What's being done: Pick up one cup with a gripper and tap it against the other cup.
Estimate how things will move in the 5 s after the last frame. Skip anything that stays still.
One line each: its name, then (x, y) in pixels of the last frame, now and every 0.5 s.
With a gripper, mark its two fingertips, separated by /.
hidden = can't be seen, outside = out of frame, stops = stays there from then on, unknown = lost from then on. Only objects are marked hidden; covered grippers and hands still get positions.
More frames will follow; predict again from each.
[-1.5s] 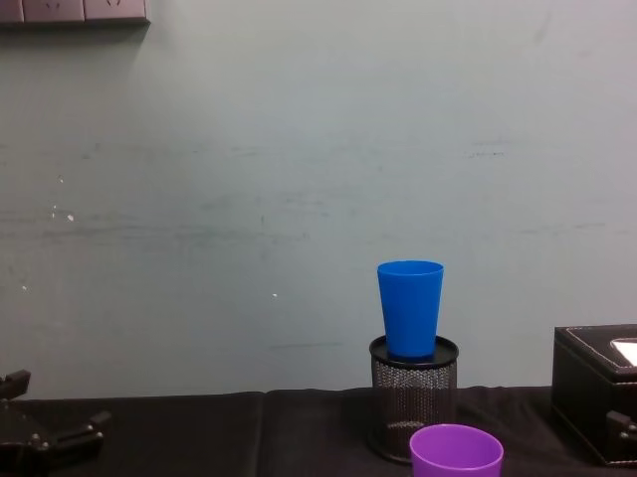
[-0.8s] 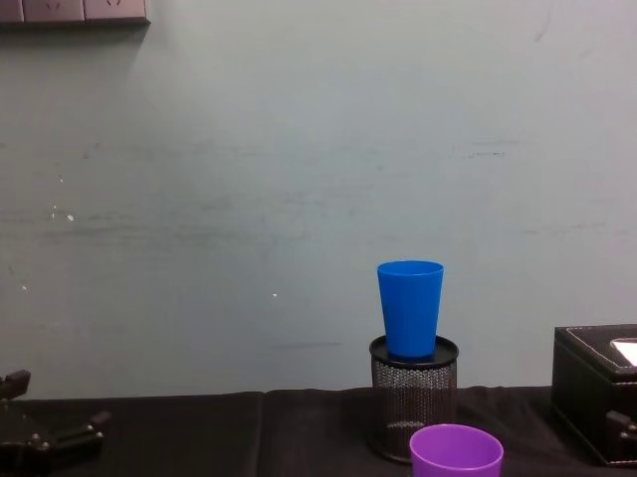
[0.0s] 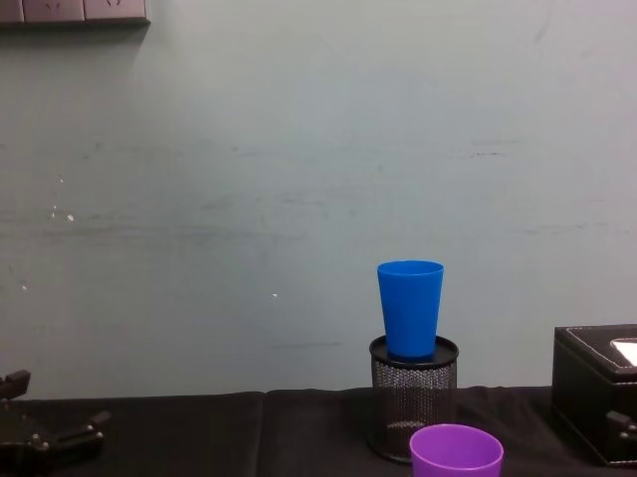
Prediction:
purple plastic cup: (455, 475) (455, 475) (455, 475) (454, 475) (452, 475) (449, 475) (450, 475) (456, 439) (463, 404) (469, 378) (468, 379)
robot's right gripper: (624, 430)/outside (623, 446)/outside outside/(605, 444) outside/(521, 448) outside/(498, 452) outside/(475, 451) outside/(468, 449) (423, 445)/(466, 416) (433, 380)/(474, 349) (436, 373)/(477, 344) (435, 375)/(476, 345)

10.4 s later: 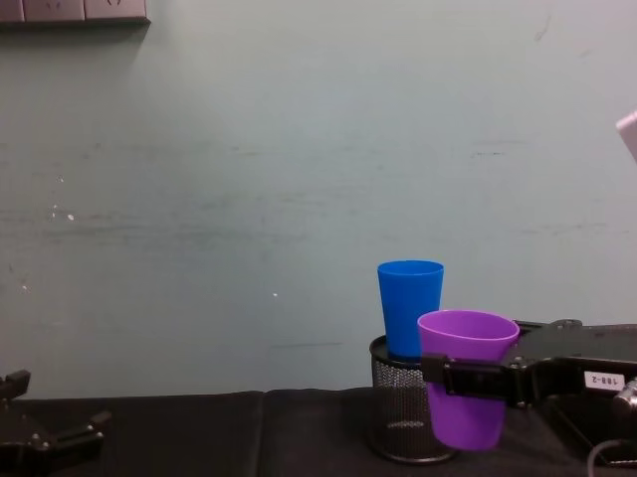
purple plastic cup: (468, 380) (468, 380) (464, 381) (471, 369) (456, 349) (444, 336) (439, 334) stops
robot's right gripper: (435, 375)/(476, 345) (435, 375)/(476, 345) (432, 378)/(472, 347) (440, 367)/(480, 340) (427, 342)/(467, 321) (414, 327)/(454, 310) stops

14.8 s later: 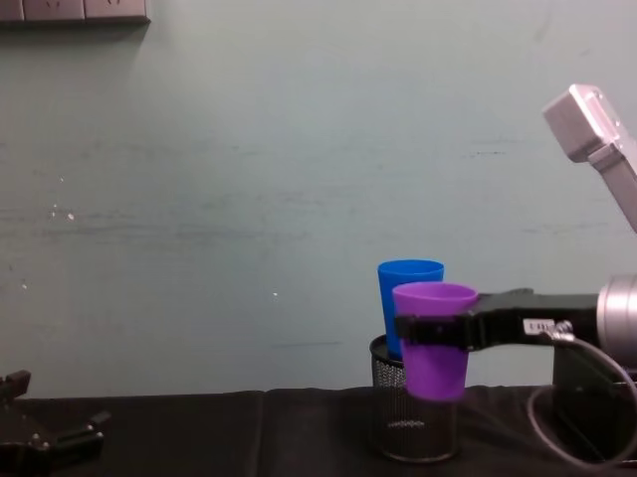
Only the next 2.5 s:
purple plastic cup: (435, 340) (442, 427) (449, 470) (451, 475) stops
robot's right gripper: (406, 332)/(447, 313) (410, 436)/(454, 400) outside/(464, 451) (412, 467)/(474, 419) (543, 369)/(627, 340) (570, 400)/outside

